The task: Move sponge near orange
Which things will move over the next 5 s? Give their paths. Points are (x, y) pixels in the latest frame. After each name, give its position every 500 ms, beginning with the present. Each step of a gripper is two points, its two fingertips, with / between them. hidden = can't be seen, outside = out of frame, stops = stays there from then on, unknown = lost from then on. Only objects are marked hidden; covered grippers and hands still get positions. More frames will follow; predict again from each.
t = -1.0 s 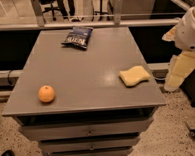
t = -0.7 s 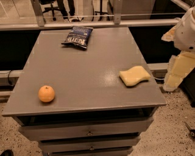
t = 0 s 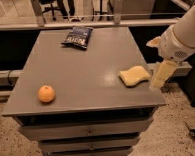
yellow sponge: (135, 76) (135, 76) (135, 76) (135, 76) (135, 76) (132, 69) (127, 62) (123, 57) (118, 57) (100, 62) (87, 67)
robot gripper: (154, 89)/(147, 45) (146, 91)/(136, 50) (140, 94)/(128, 55) (134, 90)/(125, 63) (130, 86)/(124, 70) (127, 79)/(122, 65) (122, 70)/(117, 57) (117, 66)/(113, 52) (111, 66)/(108, 52) (92, 71)/(90, 57) (79, 76)/(77, 62)

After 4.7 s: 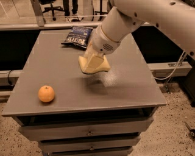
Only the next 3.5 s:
yellow sponge: (94, 63) (84, 69) (78, 76) (74, 82) (72, 83) (67, 83) (67, 85) (67, 85)
robot gripper: (86, 72)/(84, 58) (76, 78)/(74, 63) (70, 85)/(68, 71) (66, 91)/(65, 76) (63, 93)/(62, 77) (58, 93)/(58, 73) (61, 99)/(61, 66) (64, 103)/(64, 61)

